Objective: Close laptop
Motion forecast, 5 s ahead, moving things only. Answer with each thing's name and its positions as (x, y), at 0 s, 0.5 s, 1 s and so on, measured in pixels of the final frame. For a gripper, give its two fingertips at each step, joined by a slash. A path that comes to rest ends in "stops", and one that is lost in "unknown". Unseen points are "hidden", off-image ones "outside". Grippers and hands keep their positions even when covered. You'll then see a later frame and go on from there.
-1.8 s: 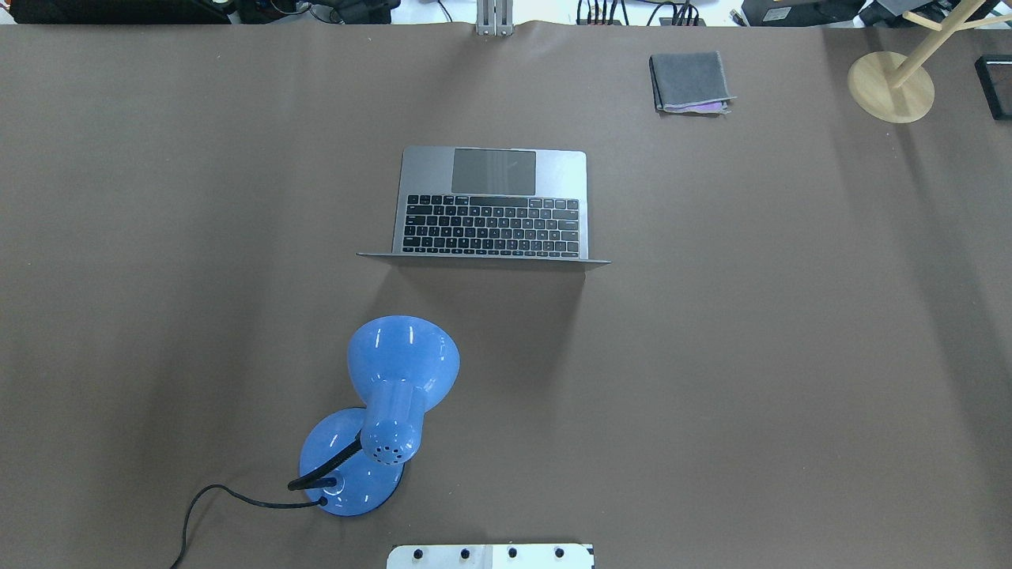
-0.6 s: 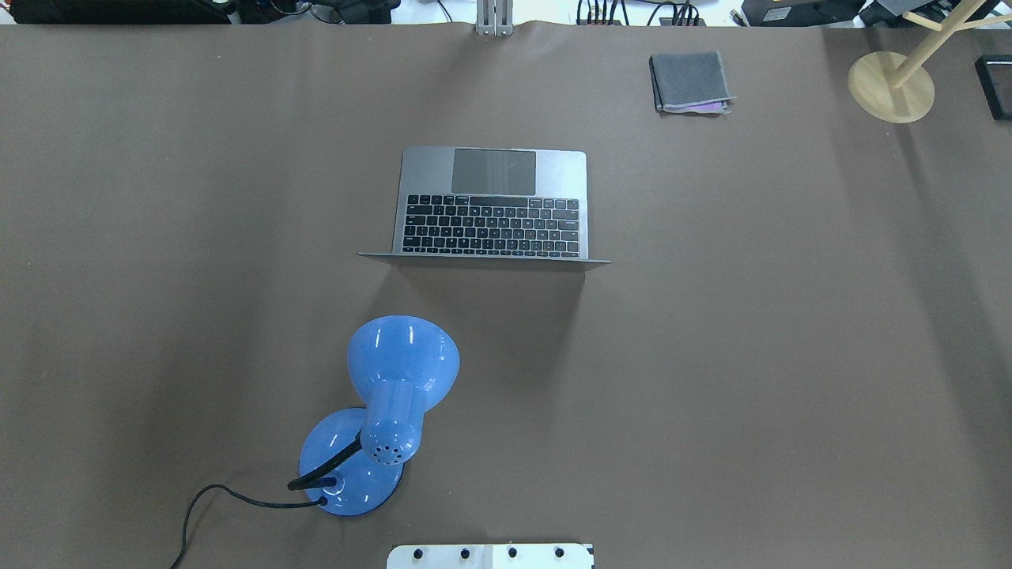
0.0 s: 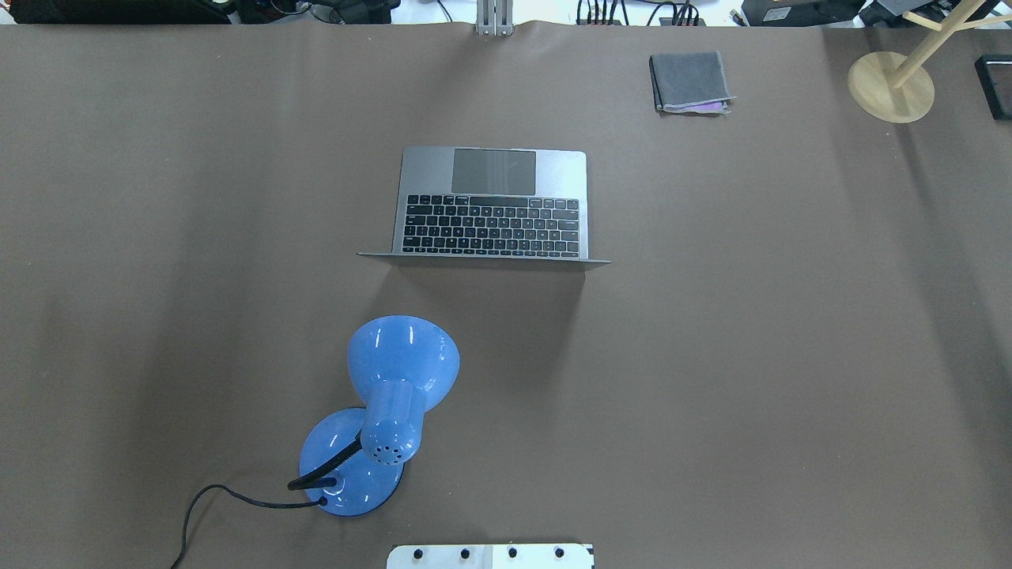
robot's left gripper: outside outside outside outside (33, 134)/(77, 147) (148, 193)/(184, 198) (226, 243)/(229, 244) (273, 296)/(273, 296) (331, 308)/(331, 308) (364, 303)/(364, 303) (379, 304)/(379, 304)
robot's right gripper: outside outside outside outside (921, 195)/(967, 186) (816, 237)/(860, 235) (772, 286)/(777, 285) (730, 322)/(730, 322) (680, 327)/(680, 327) (619, 317)/(619, 317) (597, 321)/(597, 321)

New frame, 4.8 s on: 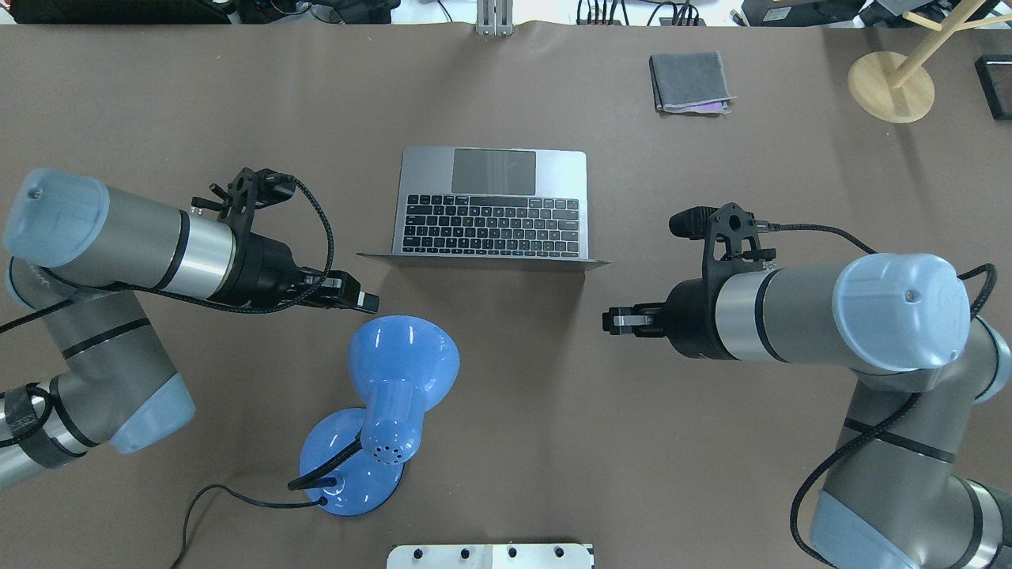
robot's left gripper: (376, 305)/(376, 305) (384, 303)/(384, 303) (385, 298)/(385, 298) (380, 287)/(380, 287) (377, 271)/(377, 271) (379, 236)/(379, 236) (377, 196)/(377, 196) (374, 172)/(374, 172) (382, 154)/(382, 154) (408, 142)/(408, 142) (425, 146)/(425, 146)
robot's right gripper: (605, 321)/(605, 321) (580, 314)/(580, 314) (580, 288)/(580, 288) (574, 277)/(574, 277) (571, 272)/(571, 272) (573, 239)/(573, 239) (575, 193)/(575, 193) (570, 148)/(570, 148) (559, 133)/(559, 133) stops

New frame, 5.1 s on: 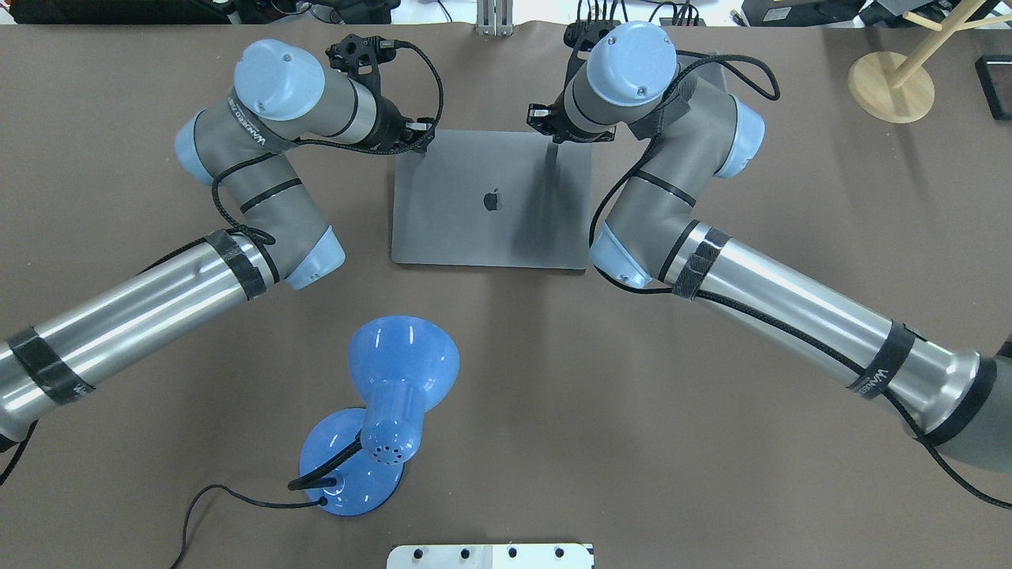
robot's left gripper: (423, 147)/(423, 147) (417, 149)/(417, 149) (420, 142)/(420, 142) (395, 111)/(397, 111) (208, 77)/(248, 76) outside/(10, 96) outside outside stops
robot's right gripper: (557, 137)/(557, 137) (560, 143)/(560, 143) (560, 130)/(560, 130) (618, 86)/(619, 86) (785, 52)/(815, 53) (981, 110)/outside outside outside outside stops

